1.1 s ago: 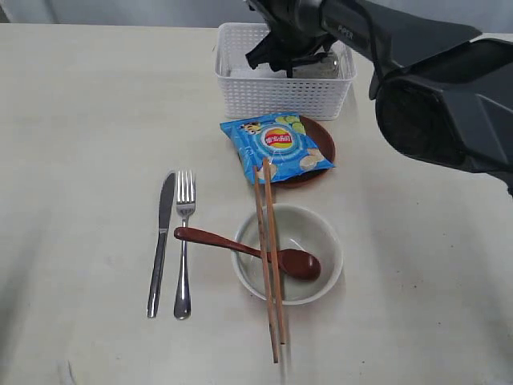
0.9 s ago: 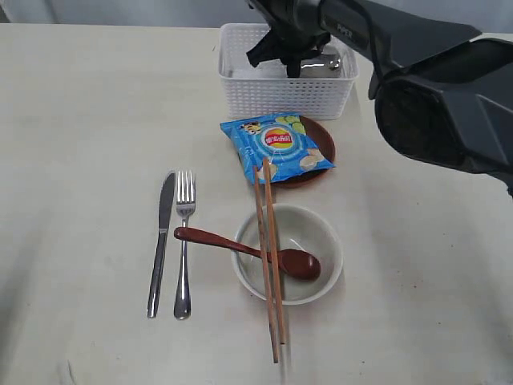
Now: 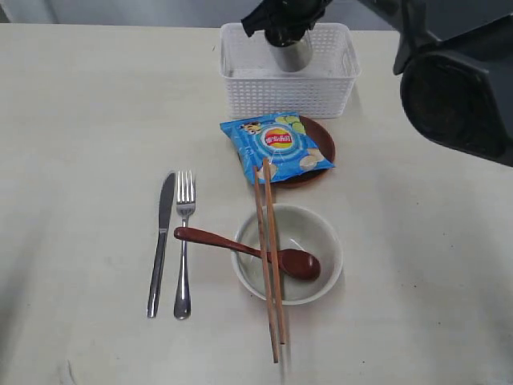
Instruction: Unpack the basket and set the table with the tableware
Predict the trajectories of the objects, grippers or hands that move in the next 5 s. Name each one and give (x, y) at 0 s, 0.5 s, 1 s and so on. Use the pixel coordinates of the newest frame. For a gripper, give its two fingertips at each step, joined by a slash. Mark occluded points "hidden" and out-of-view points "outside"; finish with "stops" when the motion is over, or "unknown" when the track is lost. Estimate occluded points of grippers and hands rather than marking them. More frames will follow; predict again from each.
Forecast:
stainless steel cup: (289, 47) (238, 23) (202, 83) (186, 124) (189, 125) stops
robot's right gripper: (303, 28)/(307, 26) (255, 2)/(259, 1) (203, 99)/(206, 97) (204, 109)/(207, 108) (199, 109)/(211, 104) (211, 51)/(221, 47) outside outside stops

